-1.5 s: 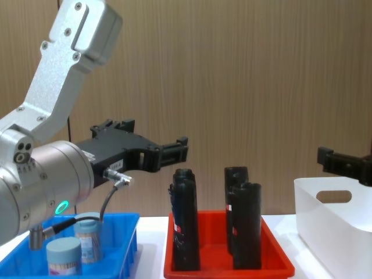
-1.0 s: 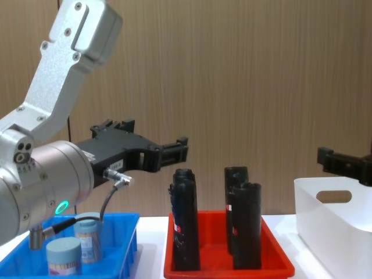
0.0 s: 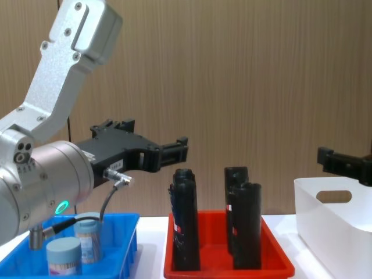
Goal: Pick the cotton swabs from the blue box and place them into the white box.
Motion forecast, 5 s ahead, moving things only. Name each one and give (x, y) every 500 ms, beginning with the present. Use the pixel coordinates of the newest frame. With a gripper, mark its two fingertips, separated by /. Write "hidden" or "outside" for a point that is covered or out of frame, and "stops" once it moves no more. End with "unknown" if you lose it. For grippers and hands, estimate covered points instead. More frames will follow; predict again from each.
cotton swab jar with blue lid: (65, 260) (65, 260) (65, 260) (65, 260) (65, 260) (65, 260) (65, 260) (65, 260) (66, 260) (69, 259) (73, 258)
left gripper: (130, 126)/(184, 146) (117, 140)/(171, 156) (104, 154)/(159, 167) (85, 178)/(137, 187) (65, 203)/(112, 208) (44, 229)/(88, 230) (44, 233)/(85, 235) (38, 241)/(80, 245) (45, 246)/(84, 250) (53, 246)/(88, 249) (63, 245)/(90, 248)

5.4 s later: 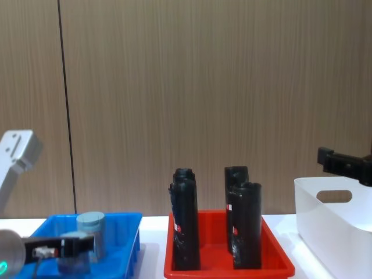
cotton swab jar with blue lid: (74, 254) (94, 207) (113, 160) (143, 129) (177, 115) (206, 113) (225, 109) (224, 102) (221, 97) stops
left gripper: (64, 241)/(91, 244) (83, 189)/(110, 194) (101, 138)/(129, 145) (129, 103)/(159, 112) (161, 88)/(192, 97) (190, 84)/(219, 92) (209, 80)/(236, 86) (208, 74)/(235, 77) (204, 69)/(231, 72) stops
right gripper: (322, 156)/(371, 145) (322, 156)/(371, 145) (322, 156)/(371, 145) (322, 156)/(371, 145) (322, 156)/(371, 145) (322, 156)/(371, 145) (322, 156)/(371, 145) (322, 156)/(371, 145) (322, 156)/(371, 145) (322, 155)/(371, 144) (312, 150)/(360, 136)

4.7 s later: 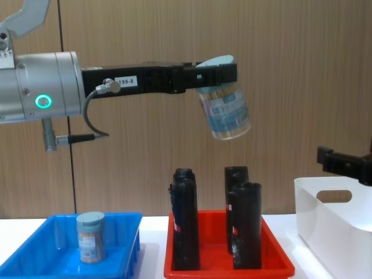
cotton swab jar with blue lid: (223, 98) (223, 98) (223, 98) (223, 98) (223, 98) (223, 98) (223, 98) (223, 98) (223, 98) (223, 101) (224, 107)
right gripper: (321, 155)/(371, 144) (305, 147)/(351, 130) (289, 138)/(331, 117) (262, 131)/(296, 108) (237, 123)/(264, 104) (226, 119)/(252, 102) (223, 119)/(247, 103) (219, 124)/(243, 107) (215, 125)/(240, 108) (213, 122)/(236, 107) (211, 118)/(232, 104)

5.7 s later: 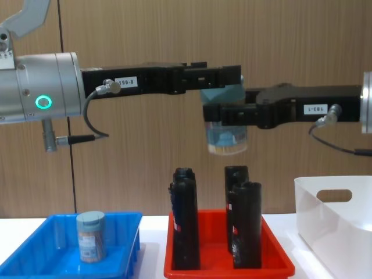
cotton swab jar with blue lid: (225, 115) (228, 118) (244, 129) (278, 137) (311, 144) (341, 156) (362, 201) hidden hidden hidden hidden
left gripper: (202, 68)/(236, 74) (202, 68)/(236, 74) (202, 68)/(236, 74) (202, 68)/(236, 74) (202, 68)/(236, 74) (202, 68)/(236, 74) (202, 68)/(236, 74) (202, 68)/(236, 74) (202, 68)/(236, 74) (201, 69)/(236, 75) (203, 74)/(240, 84)
right gripper: (208, 113)/(227, 101) (212, 116)/(231, 105) (229, 127)/(247, 116) (262, 135)/(281, 125) (294, 142)/(315, 134) (324, 153)/(347, 146) (339, 164)/(367, 157) (343, 169)/(371, 162) (345, 170)/(371, 163) stops

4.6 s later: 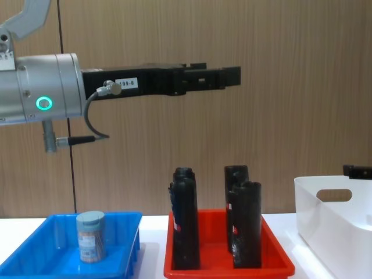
left gripper: (201, 69)/(236, 76) (203, 76)/(241, 86) (201, 83)/(242, 96) (194, 92)/(236, 106) (186, 100)/(230, 116) (168, 110)/(215, 128) (150, 120)/(200, 139) (141, 122)/(193, 142) (132, 124)/(185, 145) stops
right gripper: (346, 170)/(371, 163) (346, 170)/(371, 163) (344, 171)/(371, 164) (341, 173)/(371, 165) (337, 175)/(371, 166) (331, 175)/(371, 165) (326, 173)/(370, 163) (324, 165)/(371, 155) (322, 157)/(371, 146) (317, 160)/(368, 149) (309, 167)/(359, 157)

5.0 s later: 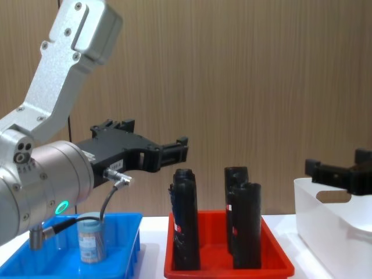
black garbage bag roll: (246, 226) (246, 226) (246, 226) (246, 226) (246, 226) (246, 226) (246, 225) (245, 225) (244, 225) (244, 221) (250, 197)
right gripper: (309, 167)/(359, 157) (292, 187)/(334, 176) (282, 196)/(319, 187) (273, 205)/(305, 195) (260, 210)/(291, 200) (248, 216)/(277, 206) (243, 214)/(270, 203) (240, 210)/(264, 201) (238, 206)/(257, 199) (238, 198)/(253, 192) (246, 171)/(260, 166)

